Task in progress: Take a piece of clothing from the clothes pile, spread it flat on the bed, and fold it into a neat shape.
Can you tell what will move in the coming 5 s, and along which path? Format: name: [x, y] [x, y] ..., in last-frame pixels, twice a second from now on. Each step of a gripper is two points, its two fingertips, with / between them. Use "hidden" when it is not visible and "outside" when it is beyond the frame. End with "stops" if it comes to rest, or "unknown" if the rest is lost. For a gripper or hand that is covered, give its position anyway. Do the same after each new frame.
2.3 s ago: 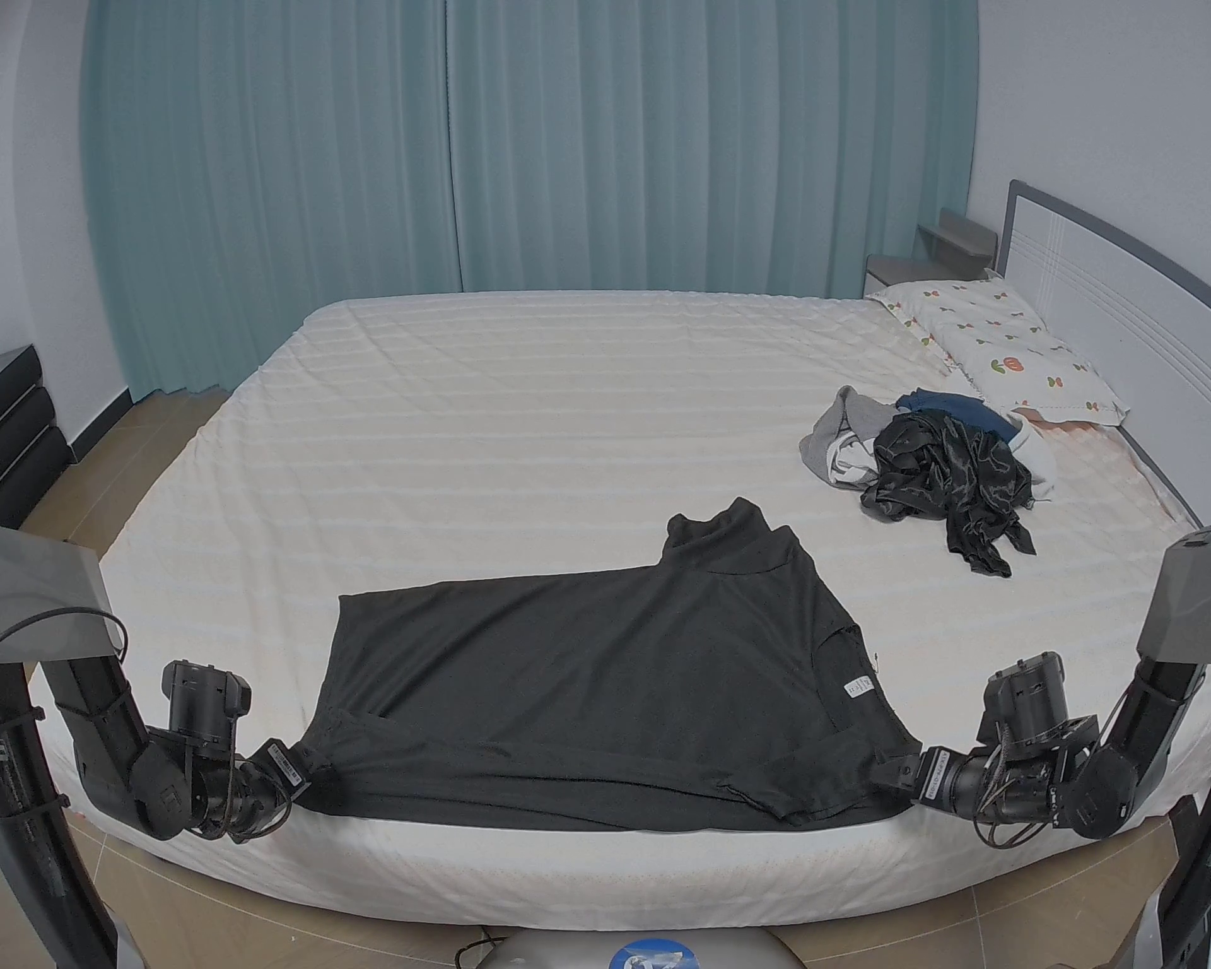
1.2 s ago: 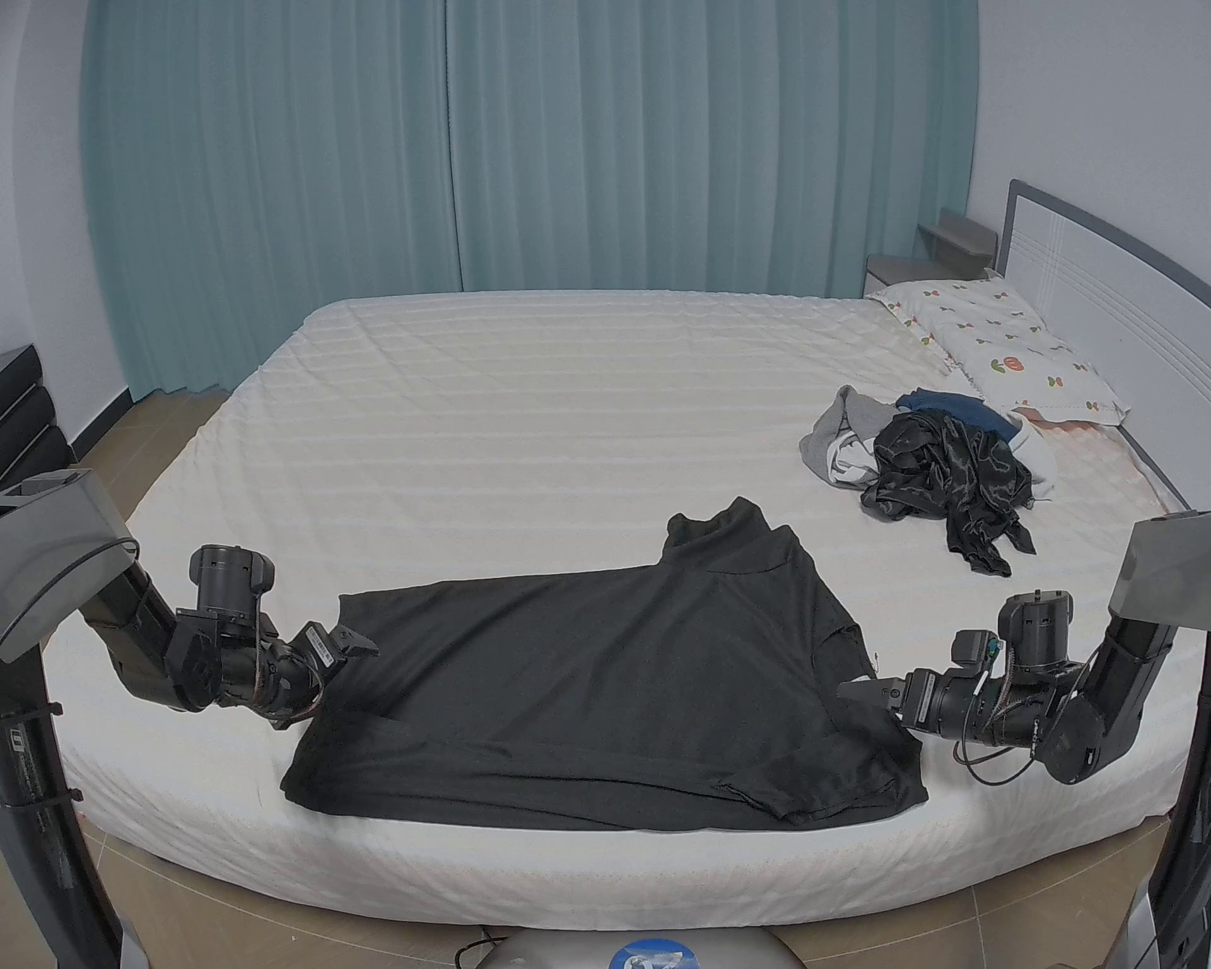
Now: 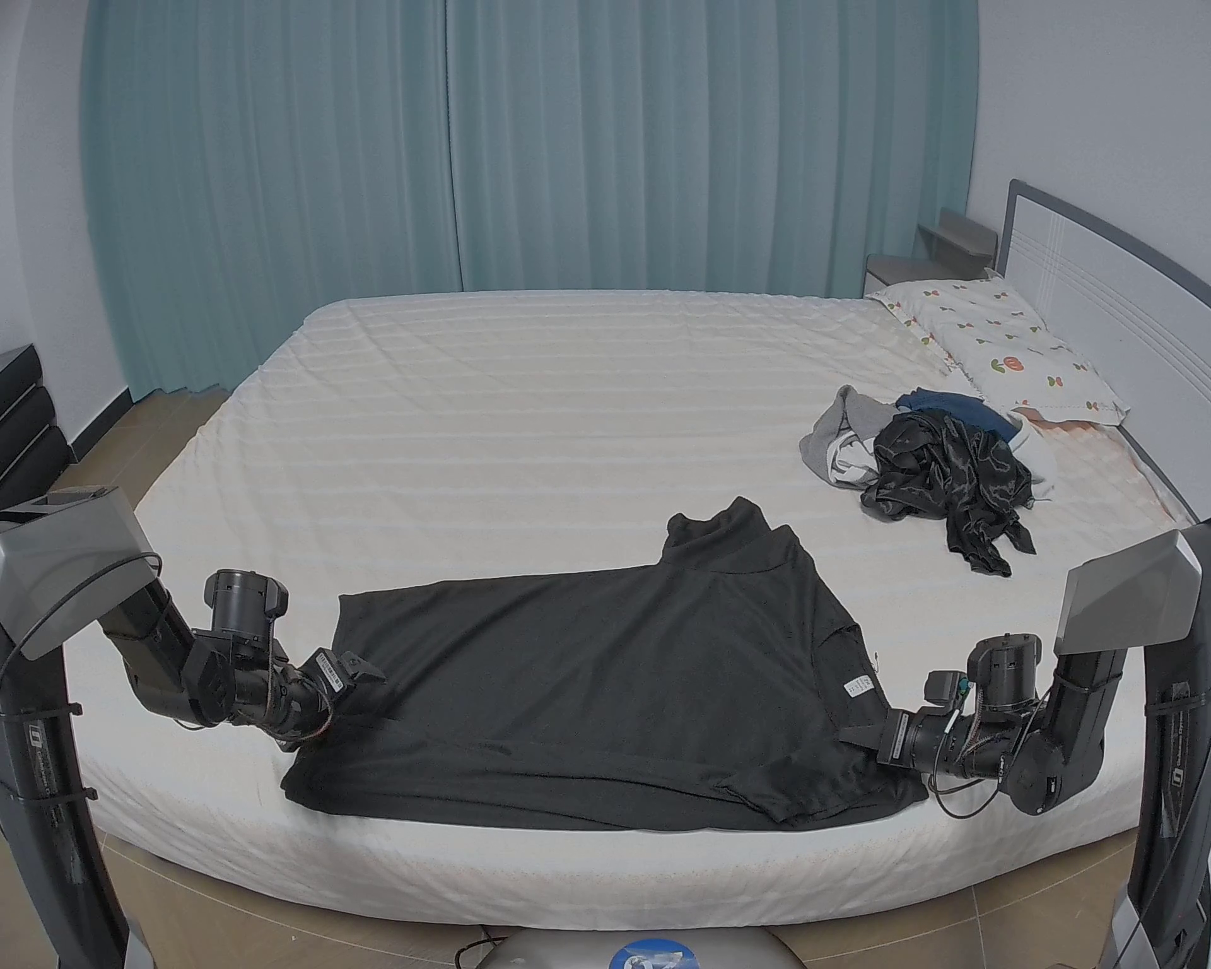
black T-shirt: [630, 693] [630, 690] [630, 688] [630, 686] [630, 685] [630, 685] [631, 685] [639, 691] [653, 712] [653, 734] [653, 733]
robot's left gripper: [328, 729]/[381, 677] [328, 730]/[381, 678] [326, 730]/[377, 676] [318, 715]/[365, 657] [317, 715]/[364, 657] [309, 701]/[351, 641] [306, 706]/[346, 645] [302, 703]/[341, 641] [298, 695]/[334, 630] [299, 683]/[334, 617] [333, 634]/[370, 572]
robot's right gripper: [847, 727]/[851, 728] [865, 695]/[867, 696] [873, 676]/[875, 677] [876, 667]/[878, 668] [866, 681]/[872, 684] [868, 647]/[900, 687] [875, 651]/[903, 695] stops

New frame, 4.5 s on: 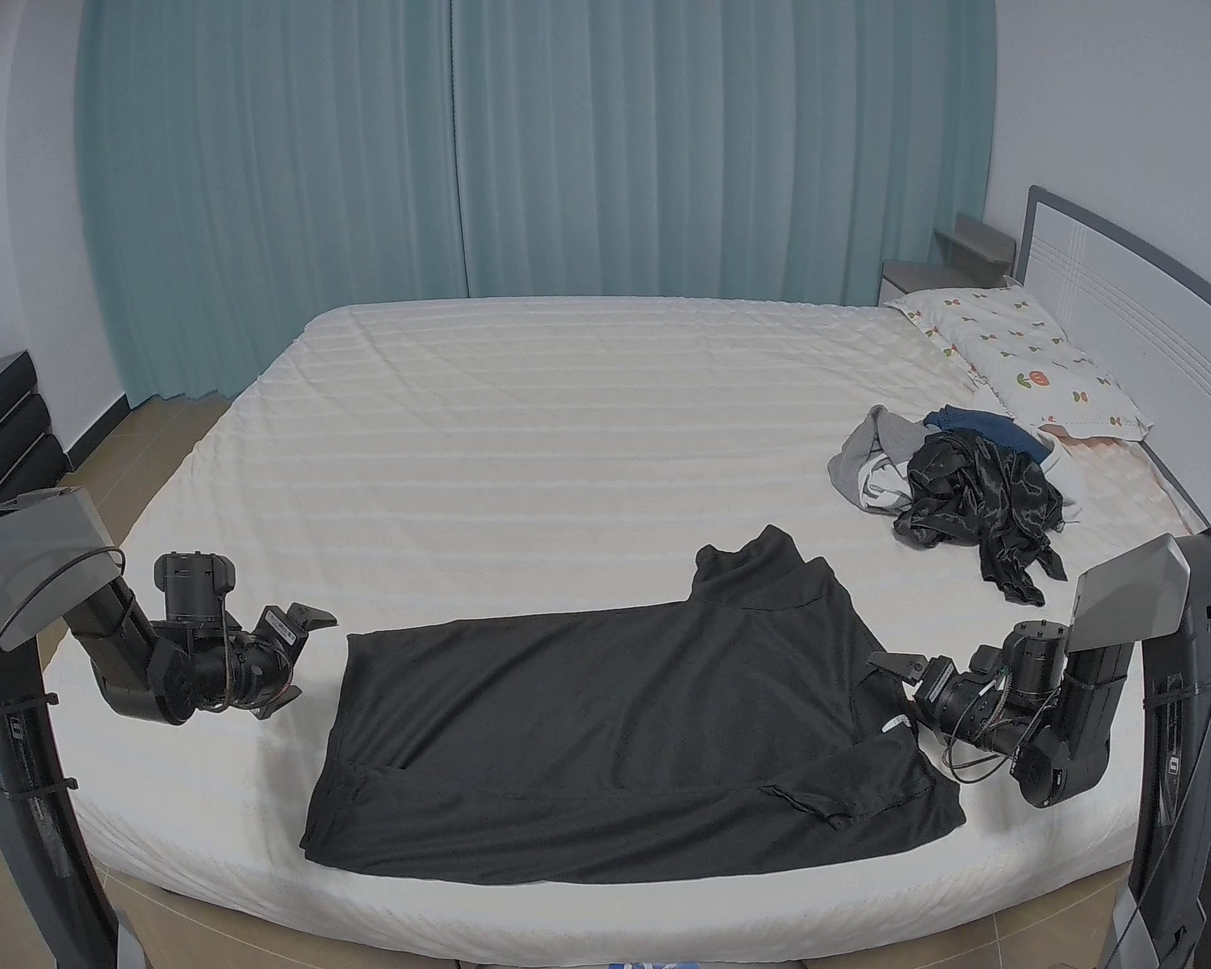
robot's left gripper: [299, 683]/[334, 617] [333, 634]/[370, 572] [349, 633]/[395, 586] [363, 630]/[383, 610] [366, 622]/[369, 619] [365, 625]/[368, 622] [366, 628]/[368, 625] [365, 625]/[368, 622] [361, 616]/[363, 613] stops
robot's right gripper: [875, 652]/[903, 697] [875, 653]/[903, 697] [872, 656]/[901, 700] [872, 655]/[901, 699] [869, 605]/[902, 650] [828, 535]/[874, 570] [801, 522]/[850, 550] [828, 548]/[831, 549] [836, 537]/[848, 545] [802, 530]/[848, 560] [825, 546]/[828, 548]

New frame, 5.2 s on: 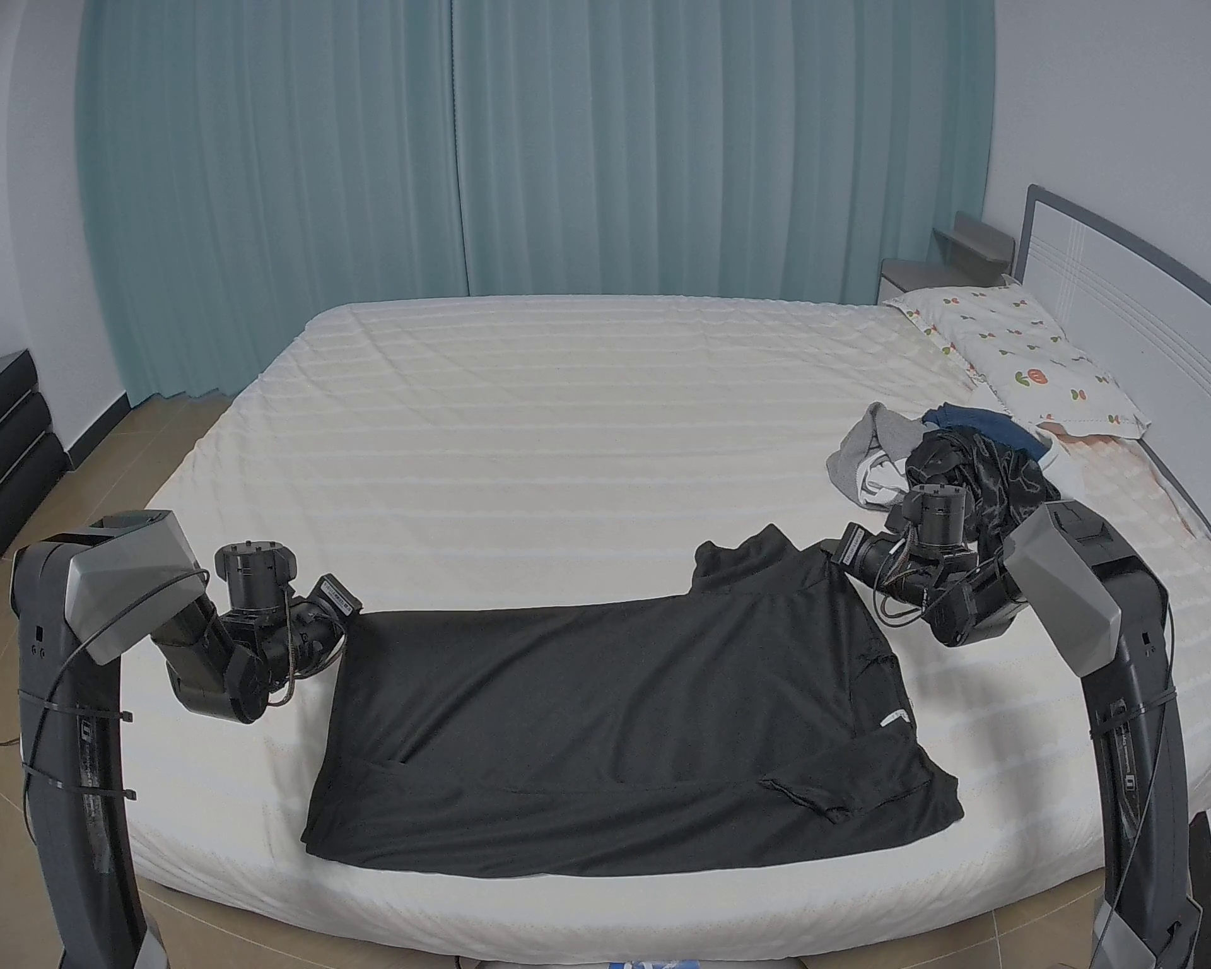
black T-shirt: [645, 725] [636, 717] [633, 720] [632, 725] [632, 738] [633, 753] [634, 765] stops
robot's left gripper: [354, 604]/[356, 600] [342, 588]/[344, 584] [339, 585]/[341, 581] [340, 591]/[342, 588] [335, 613]/[337, 610] [335, 658]/[338, 657] [328, 696]/[332, 696] [331, 724]/[335, 724] [329, 738]/[346, 740] [304, 729]/[356, 731] [302, 679]/[344, 638]
robot's right gripper: [830, 538]/[832, 540] [848, 521]/[851, 523] [857, 532]/[859, 534] [862, 544]/[864, 546] [876, 571]/[878, 573] [898, 633]/[900, 634] [901, 679]/[903, 681] [902, 697]/[904, 698] [898, 714]/[901, 715] [890, 679]/[928, 703] [885, 614]/[913, 659]

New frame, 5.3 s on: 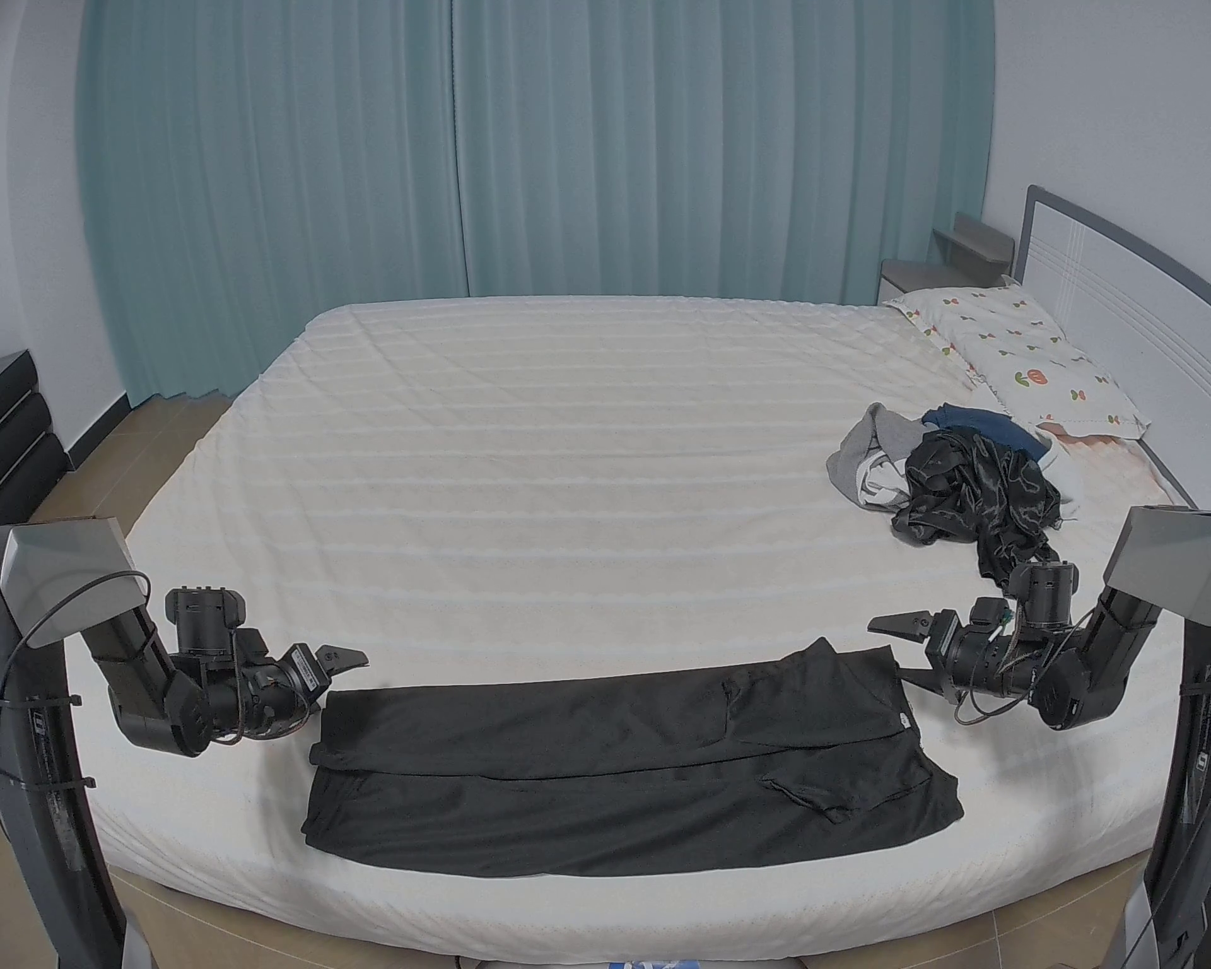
robot's left gripper: [320, 700]/[367, 656] [339, 680]/[357, 663] [342, 677]/[344, 674] [340, 676]/[342, 673] [334, 674]/[337, 671] [316, 701]/[361, 657] [331, 699]/[364, 672] [334, 685]/[337, 683] [335, 678]/[338, 676] [339, 663]/[341, 661] [335, 672]/[351, 656]
robot's right gripper: [874, 621]/[902, 667] [871, 620]/[900, 665] [879, 640]/[887, 651] [890, 640]/[891, 643] [897, 641]/[898, 644] [896, 643]/[898, 645] [896, 643]/[897, 645] [901, 633]/[903, 635] [908, 627]/[910, 629] [907, 622]/[909, 624] [902, 629]/[905, 634]

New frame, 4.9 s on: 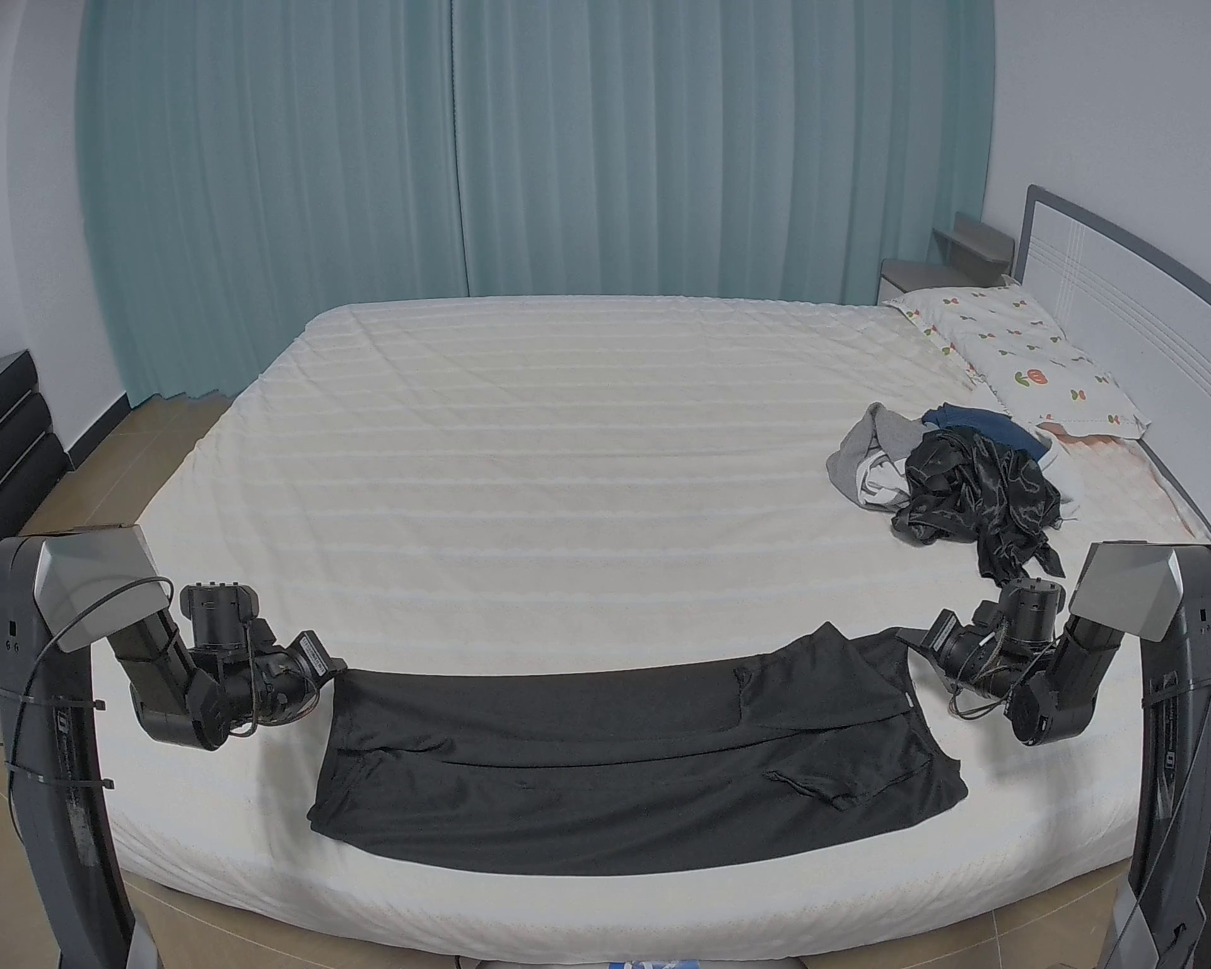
robot's left gripper: [340, 667]/[345, 662] [321, 684]/[365, 639] [321, 683]/[365, 638] [321, 683]/[365, 638] [321, 683]/[365, 638] [321, 683]/[365, 638] [321, 683]/[365, 638] [314, 674]/[354, 623] [288, 681]/[333, 621] [308, 765]/[360, 704] [318, 758]/[369, 695]
robot's right gripper: [904, 628]/[906, 630] [892, 597]/[921, 640] [849, 599]/[881, 638] [841, 634]/[875, 665] [870, 664]/[872, 665] [888, 661]/[890, 663] [892, 672]/[894, 674] [880, 633]/[916, 667] [850, 624]/[894, 671] [842, 646]/[883, 702] [840, 652]/[881, 708]

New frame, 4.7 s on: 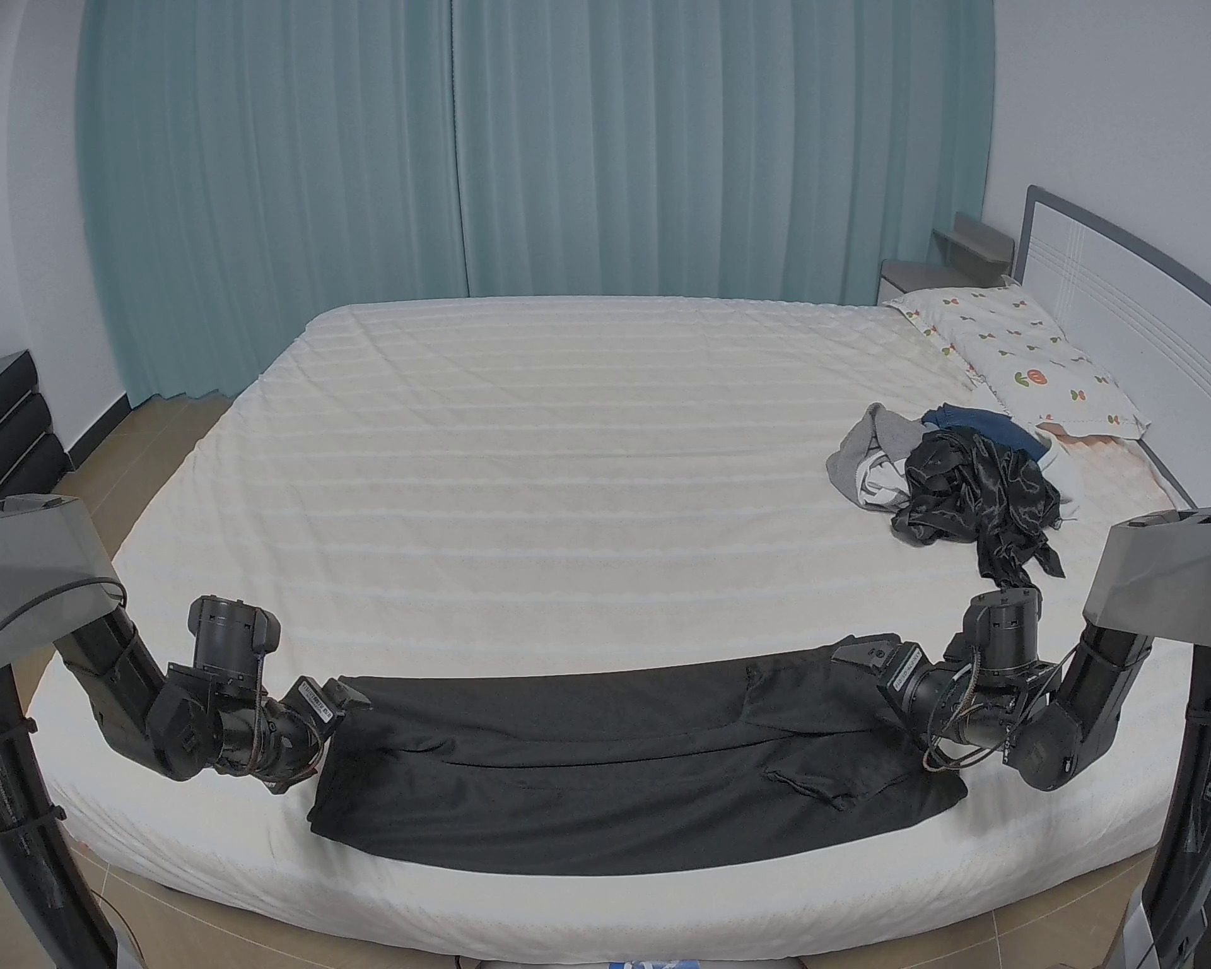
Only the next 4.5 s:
robot's left gripper: [313, 764]/[365, 701] [325, 761]/[377, 700] [347, 735]/[351, 730] [344, 713]/[346, 709] [341, 707]/[343, 703] [339, 703]/[342, 699] [339, 702]/[342, 698] [339, 701]/[341, 697] [335, 687]/[337, 683] [326, 637]/[328, 633]
robot's right gripper: [841, 649]/[882, 705] [839, 652]/[881, 708] [840, 653]/[883, 708] [830, 663]/[875, 720] [829, 665]/[875, 722] [827, 670]/[877, 726] [822, 684]/[873, 737] [850, 695]/[864, 709] [861, 673]/[864, 676] [877, 608]/[879, 611]

